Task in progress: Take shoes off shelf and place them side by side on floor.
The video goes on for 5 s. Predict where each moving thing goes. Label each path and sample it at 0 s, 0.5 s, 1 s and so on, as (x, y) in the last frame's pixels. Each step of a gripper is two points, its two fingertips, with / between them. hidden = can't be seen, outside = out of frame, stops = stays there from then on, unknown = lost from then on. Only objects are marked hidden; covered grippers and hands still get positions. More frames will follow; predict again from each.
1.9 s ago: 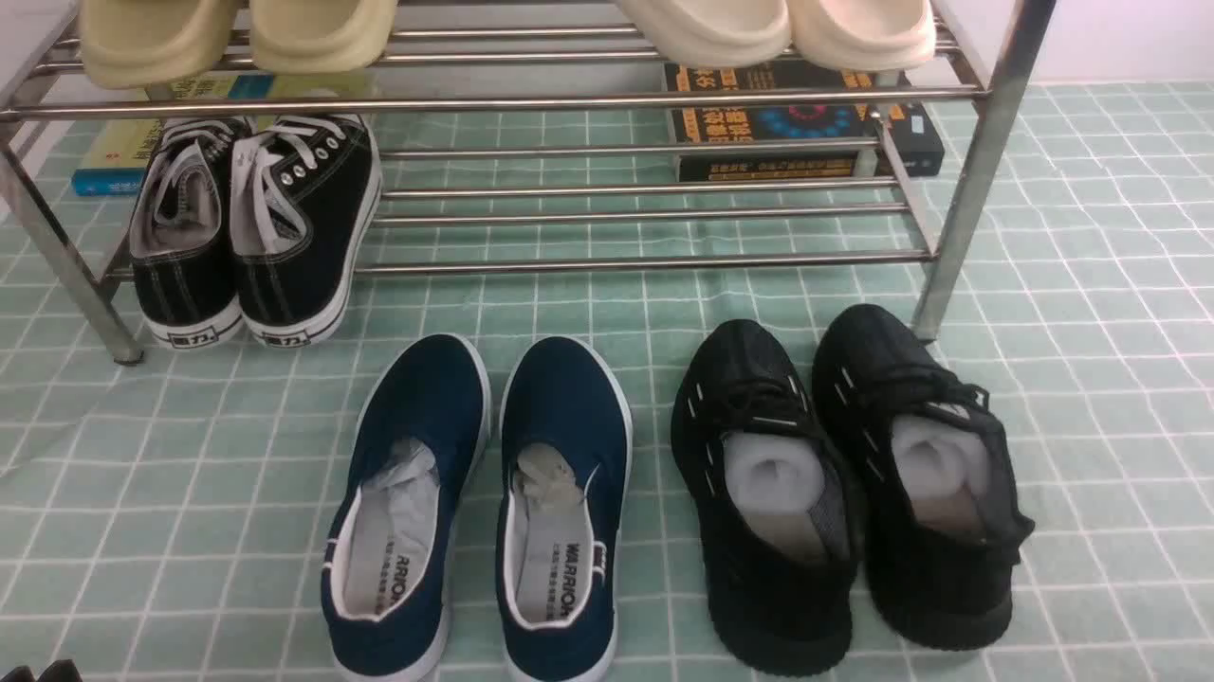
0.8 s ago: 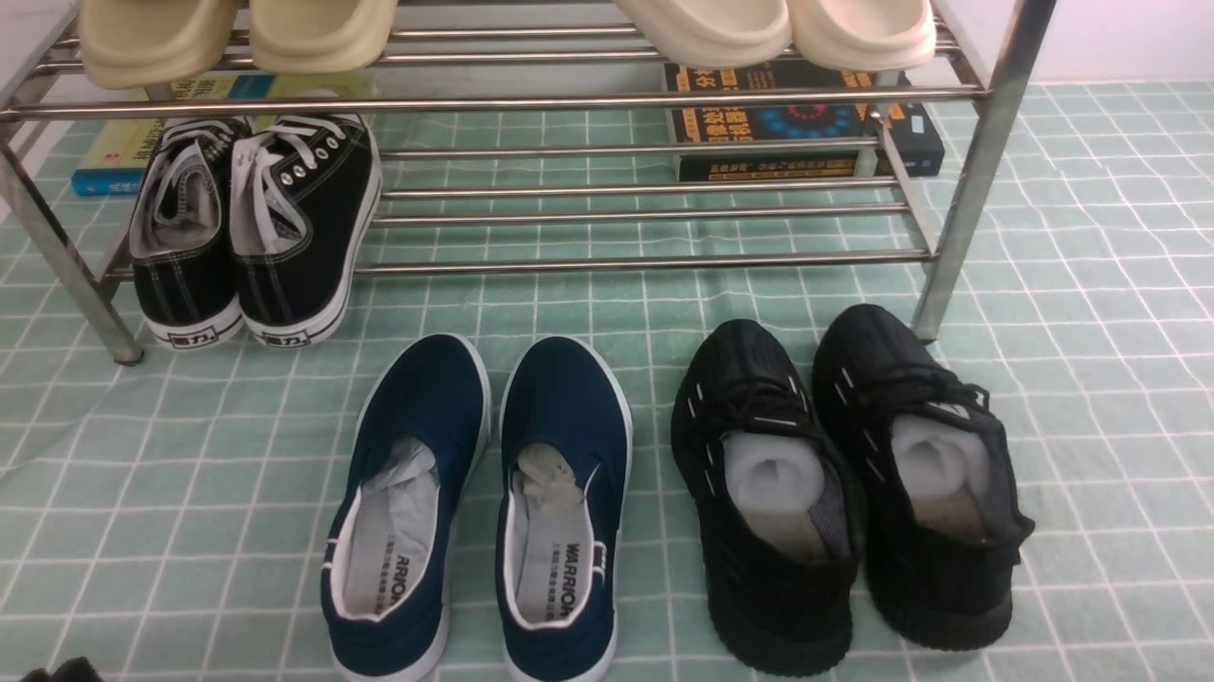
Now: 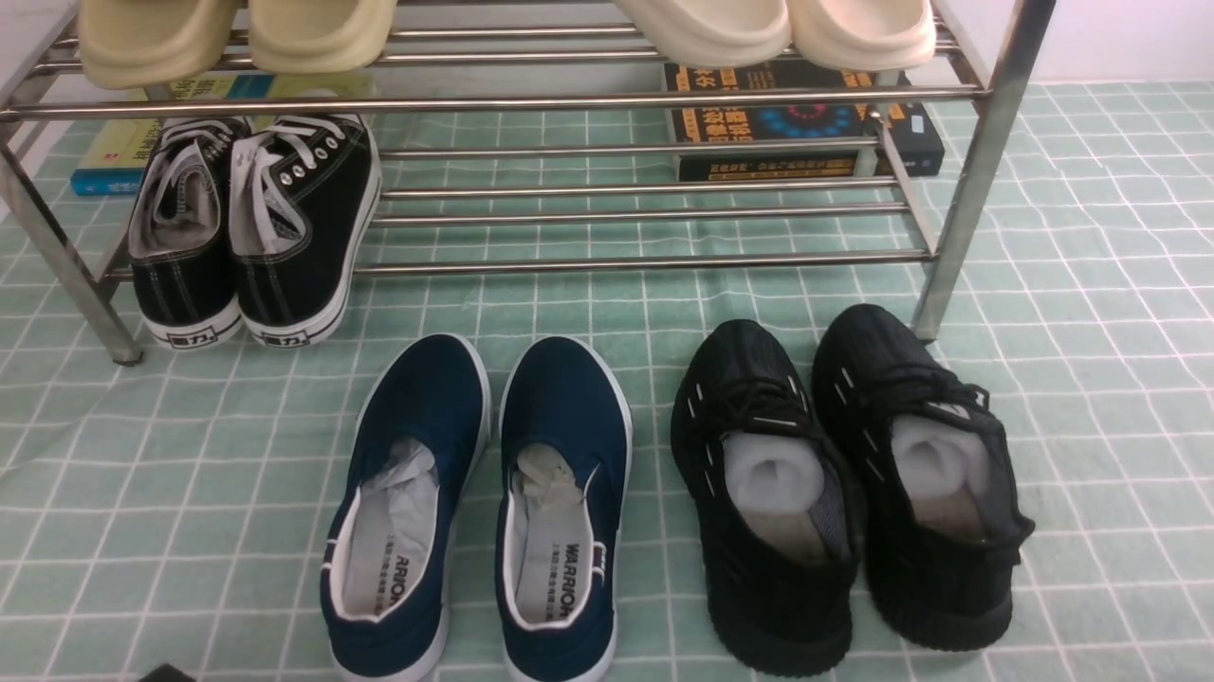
black canvas sneaker with white laces: (190, 222) (190, 222) (190, 222) (190, 222) (190, 224) (179, 239) (115, 283) (71, 344) (83, 453) (87, 496) (96, 499)
robot's left gripper: outside outside (8, 439)/(26, 431) (76, 233)/(147, 209) (89, 255)/(157, 243) (117, 280)/(120, 280) (6, 277)/(8, 277) outside outside outside outside

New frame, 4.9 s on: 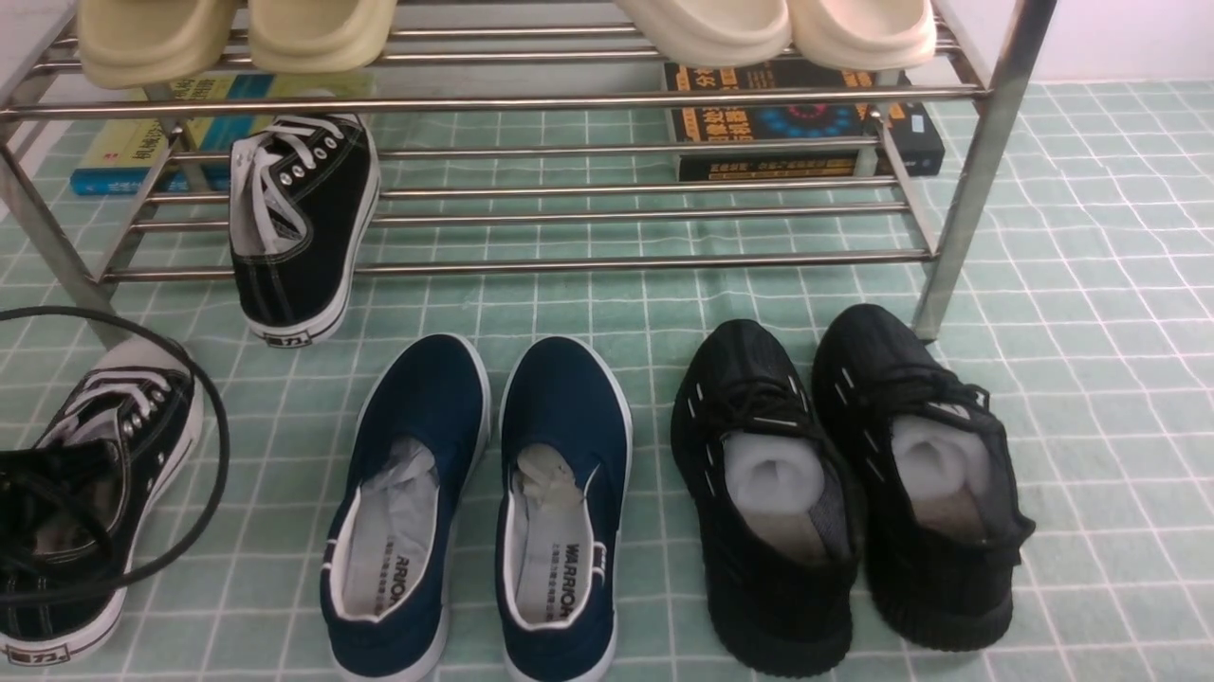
black canvas sneaker with white laces: (303, 220) (303, 220) (303, 220) (303, 221) (308, 222) (311, 222) (271, 232) (219, 271) (190, 383) (215, 419) (250, 428)
robot's left gripper: outside outside (73, 390)/(76, 389) (197, 283)/(234, 261) (196, 281)/(253, 248) (211, 250)/(264, 217) (274, 285)/(278, 282) (107, 316)/(111, 314) (125, 492)/(129, 491) (123, 480)/(127, 478) (172, 484)/(179, 482)

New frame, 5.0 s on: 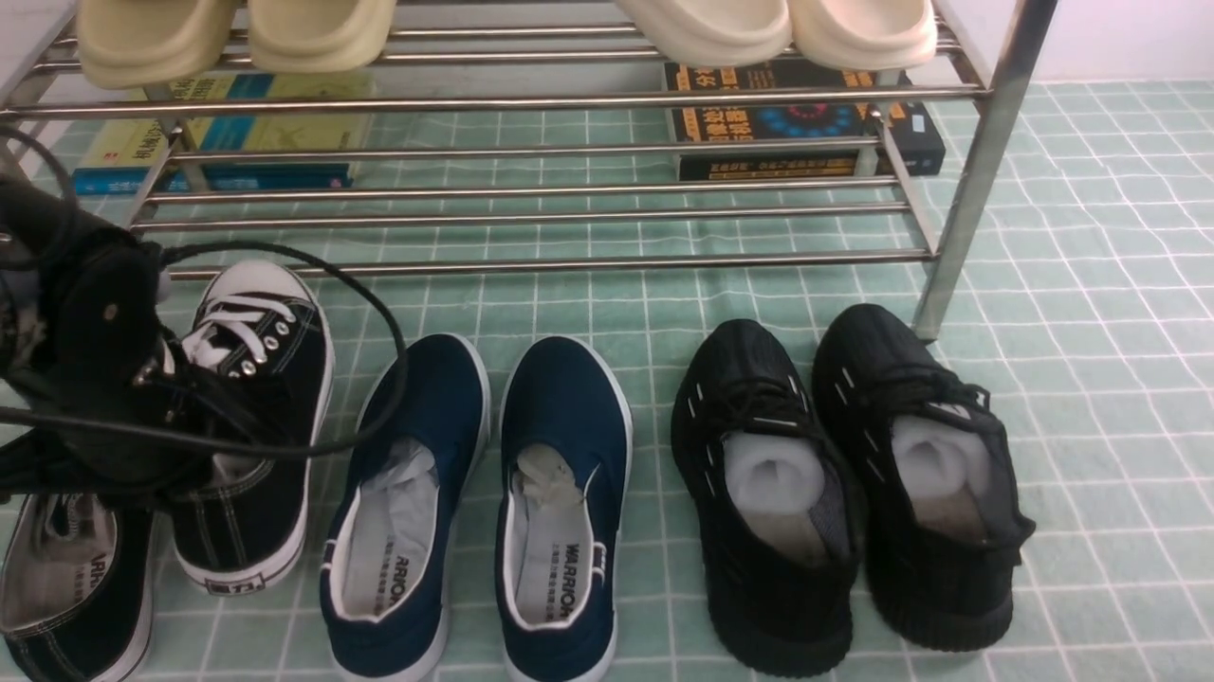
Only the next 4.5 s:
black canvas sneaker with white laces: (250, 428) (254, 455) (256, 466) stops
robot's left gripper: (172, 484)/(179, 482) (177, 495)/(222, 486) (58, 479)/(83, 479) (122, 591)/(122, 591) (186, 667)/(188, 668) (148, 658)/(152, 659) outside stops

